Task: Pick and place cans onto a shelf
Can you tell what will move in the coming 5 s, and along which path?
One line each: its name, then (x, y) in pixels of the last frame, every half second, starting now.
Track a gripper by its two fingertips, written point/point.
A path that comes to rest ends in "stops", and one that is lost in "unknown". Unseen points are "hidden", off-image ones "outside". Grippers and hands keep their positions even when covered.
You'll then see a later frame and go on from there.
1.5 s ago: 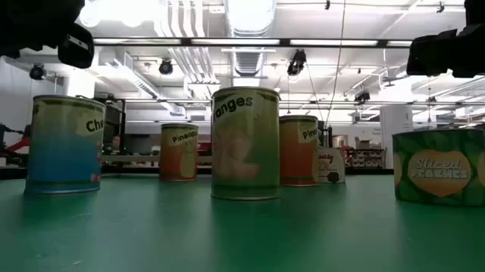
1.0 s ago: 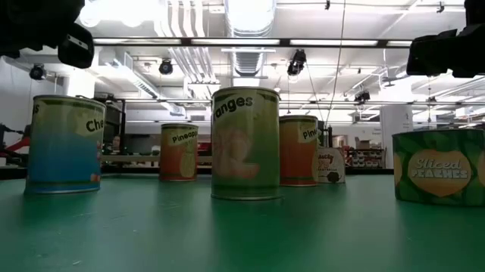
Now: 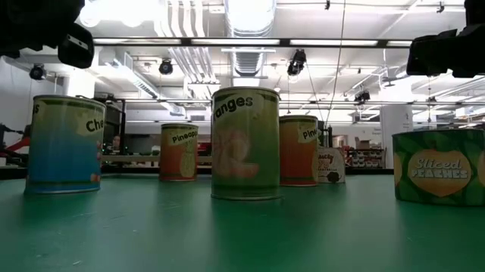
robot's left gripper: (81, 2)/(81, 2) (81, 2)/(81, 2) outside outside outside (155, 18)/(155, 18) (173, 61)/(173, 61) (191, 84)/(192, 84) (182, 96)/(184, 92) (182, 114)/(185, 114) (183, 120)/(186, 119)
robot's right gripper: (416, 63)/(416, 63) (416, 63)/(416, 63) (413, 47)/(413, 47) (405, 10)/(405, 10) outside outside outside outside outside stops

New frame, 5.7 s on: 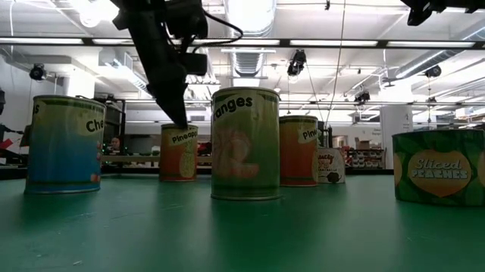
orange pineapple can: (179, 153) (180, 153) (183, 143) (186, 134) (188, 129) (189, 132) stops
robot's left gripper: (182, 128)/(185, 129) (182, 141)/(181, 144) (206, 101)/(201, 104) (192, 118)/(187, 120) (192, 120)/(188, 122) (195, 113)/(190, 115) (192, 115)/(188, 116) (192, 105)/(188, 104) (181, 112)/(180, 112) (177, 114)/(177, 114) (189, 87)/(189, 87)

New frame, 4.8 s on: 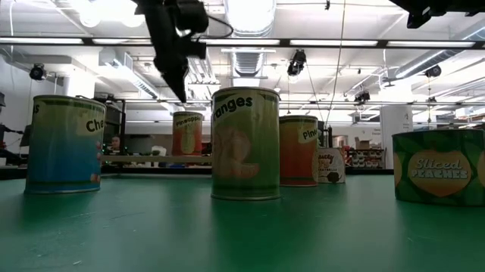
blue cherries can: (65, 144) (65, 144) (65, 144) (65, 144) (65, 144) (65, 144) (82, 115) (119, 74) (145, 82) (152, 94) (159, 106)
robot's left gripper: (185, 100)/(185, 100) (155, 79)/(155, 79) (84, 65)/(90, 61) (64, 92)/(94, 83) (59, 104)/(90, 96) (61, 113)/(88, 109) (89, 91)/(98, 77) (134, 43)/(121, 41) (152, 62)/(140, 66) (162, 78)/(155, 81) (160, 90)/(155, 92)

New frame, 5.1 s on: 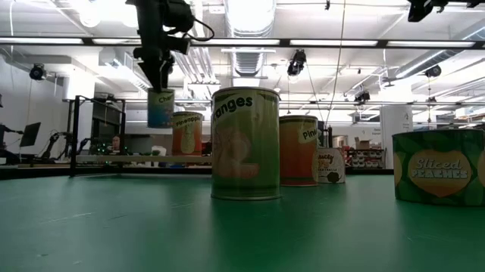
blue cherries can: (161, 108) (161, 116) (162, 124) (162, 132) (164, 137) (164, 137) (166, 137) (168, 138) hidden hidden hidden
robot's left gripper: (164, 91)/(159, 92) (168, 98)/(163, 99) (166, 112)/(162, 113) (166, 115)/(162, 116) (167, 107)/(163, 108) (143, 109)/(142, 109) (148, 124)/(148, 124) (163, 119)/(163, 119) (159, 120)/(159, 120) (171, 130)/(171, 130) (168, 125)/(168, 125)

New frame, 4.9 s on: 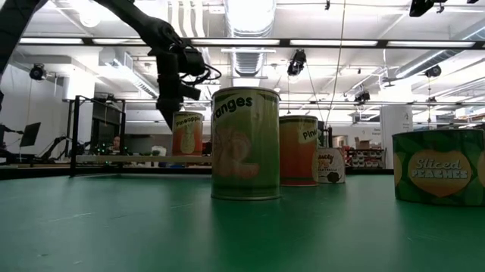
robot's left gripper: (172, 129)/(172, 129) (195, 106)/(195, 106) (188, 124)/(188, 124) (185, 125)/(185, 125) (189, 124)/(189, 124) (189, 122)/(189, 122) (192, 102)/(192, 102) (171, 102)/(171, 102) (199, 40)/(199, 40) (175, 12)/(175, 12) (168, 15)/(168, 15)
robot's right gripper: outside outside outside outside outside outside outside outside outside outside (317, 38)/(317, 38)

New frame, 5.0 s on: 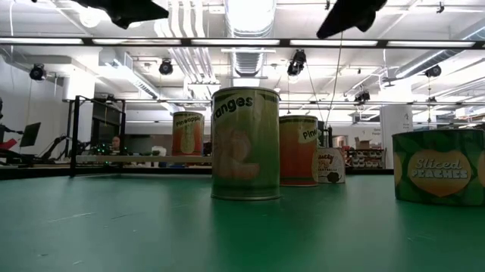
orange pineapple can: (296, 151) (296, 151) (296, 151) (296, 151) (286, 150) (278, 145) (264, 128) (225, 66) (217, 73) hidden hidden
robot's left gripper: (168, 15)/(168, 15) (170, 15)/(170, 15) (170, 14)/(170, 14) (171, 13)/(171, 13) (172, 13)/(172, 13) (172, 13)/(172, 13) (171, 13)/(171, 13) outside outside stops
robot's right gripper: (317, 38)/(317, 38) (320, 90)/(320, 90) (317, 113)/(315, 118) (310, 143)/(302, 142) (296, 137)/(290, 139) (282, 131)/(280, 134) (259, 102)/(262, 110) (221, 38)/(236, 52) (218, 61)/(232, 67) (221, 100)/(236, 103) (221, 119)/(236, 120)

